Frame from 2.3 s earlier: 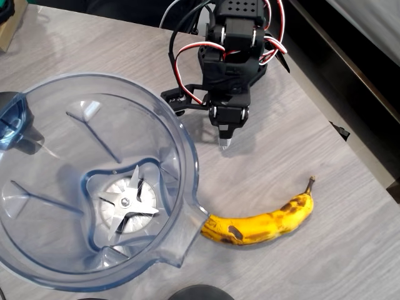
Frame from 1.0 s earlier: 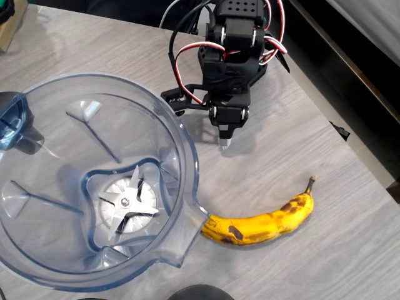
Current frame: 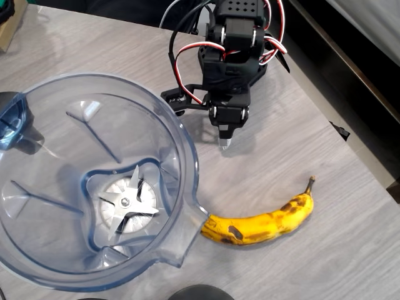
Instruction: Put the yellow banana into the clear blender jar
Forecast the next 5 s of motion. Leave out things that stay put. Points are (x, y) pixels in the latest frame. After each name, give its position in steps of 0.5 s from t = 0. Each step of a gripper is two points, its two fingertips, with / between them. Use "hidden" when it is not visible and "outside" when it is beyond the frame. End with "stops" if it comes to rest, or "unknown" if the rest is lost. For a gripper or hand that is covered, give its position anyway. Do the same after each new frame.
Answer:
yellow banana with brown spots: (261, 225) (261, 225) (261, 225) (261, 225) (261, 225) (261, 225) (261, 225) (261, 225) (261, 223) (258, 221) (281, 217)
gripper: (222, 153)/(222, 153) (222, 153)/(222, 153) (223, 153)/(223, 153) (243, 156)/(243, 156) (273, 162)/(273, 162) (293, 204)/(291, 186) (282, 206)/(276, 160) (290, 208)/(275, 166) (290, 213)/(285, 199) (289, 213)/(285, 203) (290, 225)/(287, 213)

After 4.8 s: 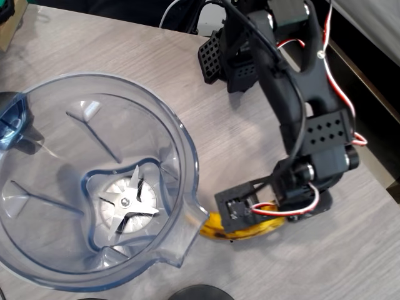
yellow banana with brown spots: (257, 220) (308, 214) (360, 209) (292, 122) (201, 92) (147, 127) (102, 177) (69, 217) (86, 217) stops
gripper: (285, 212)/(282, 202) (326, 238)/(320, 227) outside (396, 81)/(385, 103) (289, 40)/(285, 67) (122, 168)/(129, 172) (57, 217)/(70, 214) (67, 244)/(91, 232) (97, 241)/(142, 210) (163, 144)/(186, 143) (240, 132)/(240, 131)

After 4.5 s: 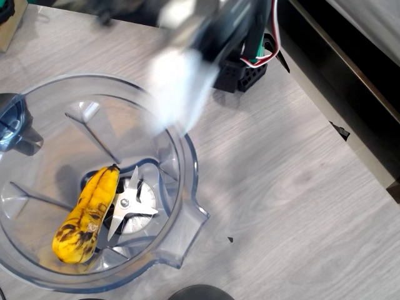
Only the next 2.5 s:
gripper: (163, 144)/(186, 143) (240, 132)/(240, 131) (225, 160)/(225, 160) (219, 157)/(219, 157) (221, 153)/(221, 153) (214, 151)/(214, 151)

